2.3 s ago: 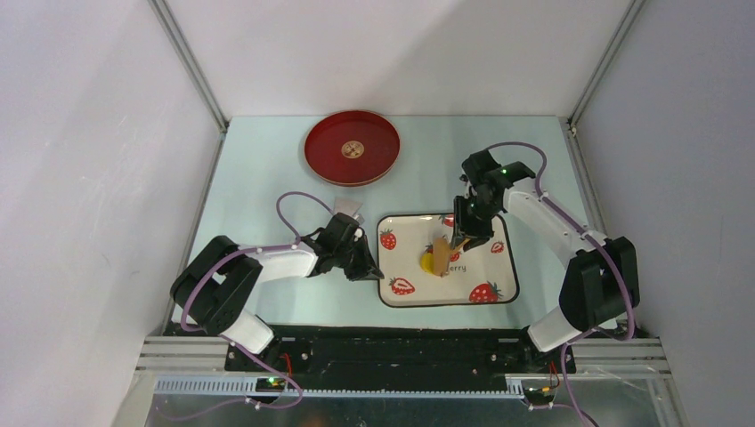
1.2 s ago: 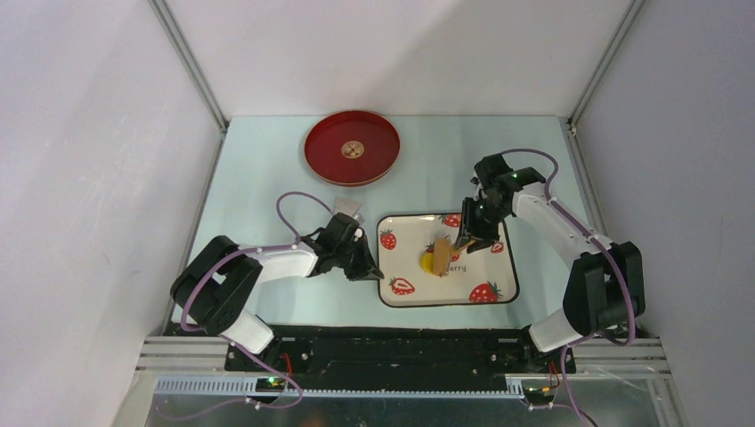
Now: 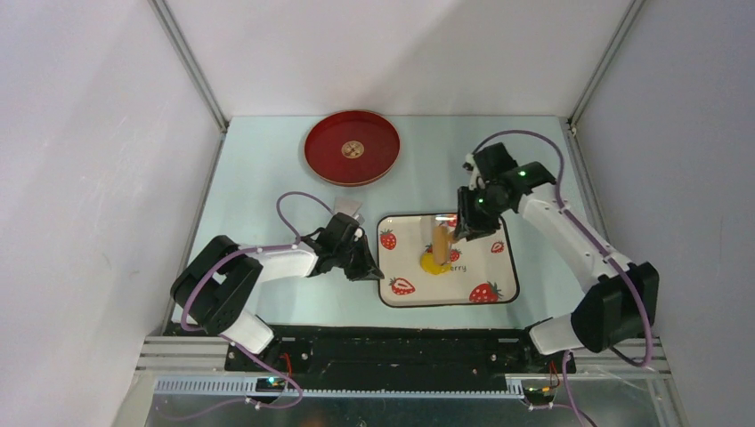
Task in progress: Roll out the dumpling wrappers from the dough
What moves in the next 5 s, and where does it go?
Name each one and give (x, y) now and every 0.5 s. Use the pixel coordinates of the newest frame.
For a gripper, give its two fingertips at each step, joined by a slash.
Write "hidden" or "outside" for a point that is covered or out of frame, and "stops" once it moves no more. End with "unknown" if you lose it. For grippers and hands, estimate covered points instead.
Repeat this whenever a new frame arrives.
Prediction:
wooden dough roller: (455, 241) (443, 254) (440, 254) (439, 254) (440, 254) (452, 240) (466, 251) (461, 251) (470, 252) (478, 244) (463, 229)
robot's right gripper: (456, 238)/(466, 238) (443, 247)/(452, 247) (437, 249)/(447, 249) (436, 253)/(446, 253) (435, 252)/(445, 251) (453, 226)/(462, 228) (464, 244)/(473, 246) (460, 245)/(469, 246) (471, 244)/(480, 247) (484, 246)/(493, 248) (463, 220)/(472, 219)

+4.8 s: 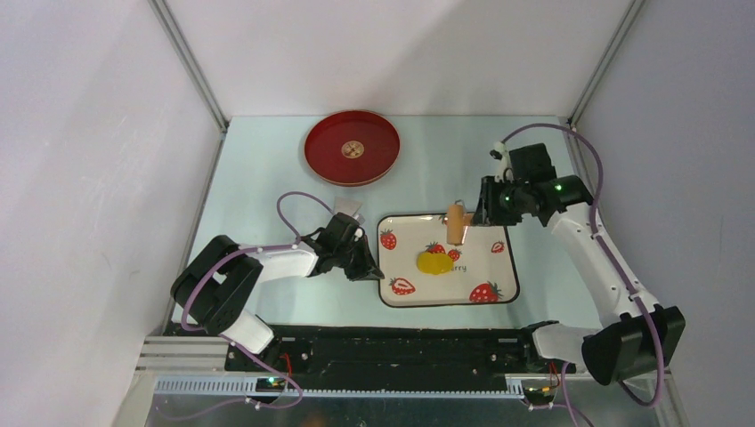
wooden dough roller: (474, 223) (437, 244) (432, 249) (427, 253) (429, 248) (445, 227) (439, 241) (434, 250) (433, 252) (435, 255) (436, 263)
robot's right gripper: (474, 222)/(483, 223) (438, 237)/(447, 236) (434, 243)/(443, 242) (425, 250)/(434, 250) (426, 238)/(434, 238) (451, 226)/(459, 220) (442, 240)/(445, 230) (440, 254)/(440, 244) (440, 252)/(440, 242) (441, 256)/(441, 246) (439, 263)/(439, 253)

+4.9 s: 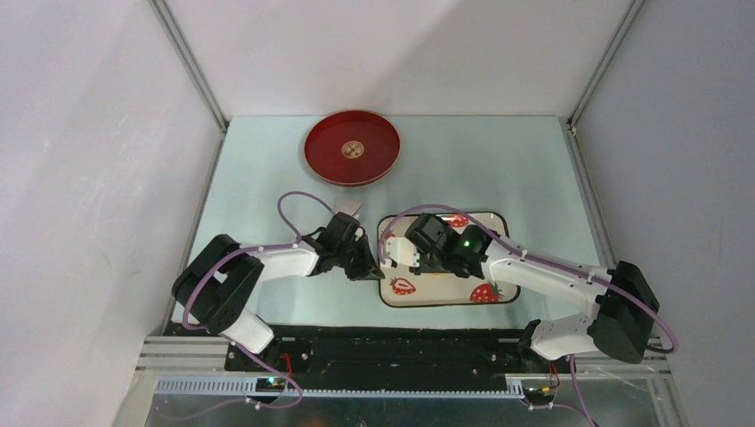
robot's right gripper: (439, 262)/(439, 252) (439, 267)/(440, 256) (439, 270)/(439, 259) (439, 278)/(439, 267) (449, 280)/(450, 269) (447, 258)/(448, 248) (443, 260)/(444, 250) (437, 258)/(439, 248) (433, 252)/(435, 242) (446, 254)/(448, 244) (449, 265)/(451, 254)

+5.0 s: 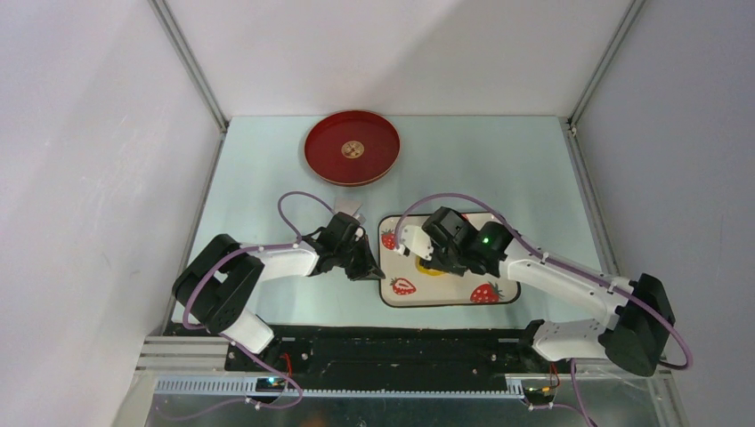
wooden dough roller: (434, 258) (432, 255) (431, 254) (429, 259) (429, 256) (427, 250) (426, 243) (431, 242) (441, 248) (436, 254) (435, 254)
robot's right gripper: (448, 264)/(450, 254) (442, 258)/(445, 248) (434, 254)/(437, 244) (428, 260)/(430, 250) (431, 261)/(434, 251) (424, 257)/(428, 247) (419, 248)/(422, 239) (429, 245)/(433, 236) (439, 250)/(445, 241) (431, 253)/(437, 245) (430, 254)/(436, 246)

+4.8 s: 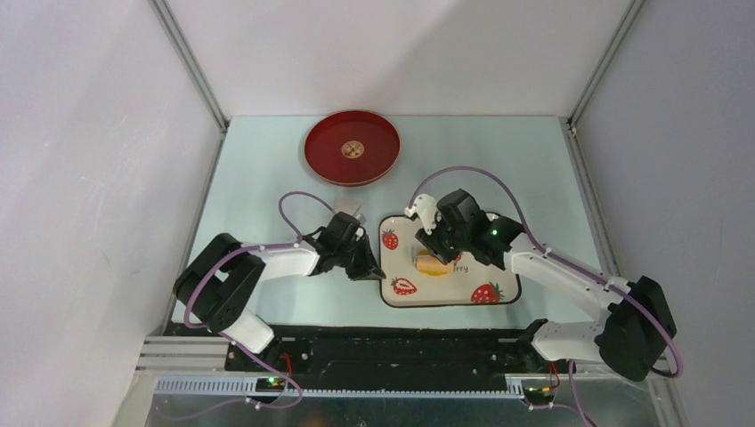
wooden dough roller: (435, 254) (434, 255) (433, 256) (434, 264) (449, 247) (449, 248) (446, 253) (454, 245) (488, 228) (532, 225) (544, 235)
robot's left gripper: (384, 277)/(384, 277) (384, 277)/(384, 277) (384, 277)/(384, 277) (384, 277)/(384, 277) (384, 277)/(384, 277) (384, 277)/(384, 277) (384, 277)/(384, 277) (384, 277)/(384, 277) (376, 282)/(376, 282) (362, 282)/(378, 278) (339, 248)/(359, 239)
robot's right gripper: (430, 253)/(436, 245) (429, 255)/(434, 247) (427, 258)/(431, 249) (425, 263)/(429, 254) (445, 247)/(450, 239) (442, 240)/(448, 233) (440, 249)/(445, 241) (447, 253)/(452, 246) (492, 203)/(501, 203) (541, 211)/(546, 219) (557, 224)/(560, 232)

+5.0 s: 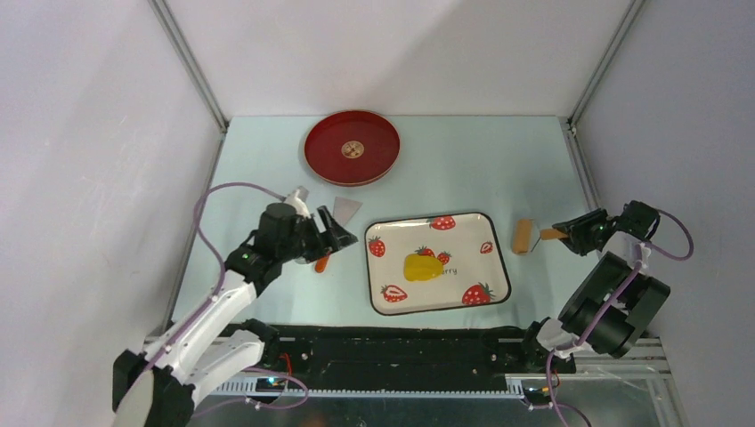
metal ring cutter: (301, 251) (301, 251) (301, 251) (301, 251) (302, 251) (307, 233) (365, 233) (413, 252) (420, 263) stops
robot's left gripper: (335, 247)/(355, 238) (302, 261)/(323, 247) (286, 260)/(300, 250) (290, 260)/(295, 256) (293, 256)/(293, 256) (295, 242)/(295, 242) (353, 229)/(353, 229) (406, 252)/(406, 252) (410, 260)/(410, 260) stops
robot's right gripper: (556, 226)/(559, 234) (561, 229)/(576, 259) (528, 216)/(551, 240) (498, 223)/(524, 244) (496, 226)/(523, 245) (495, 230)/(522, 248) (491, 244)/(520, 259) stops

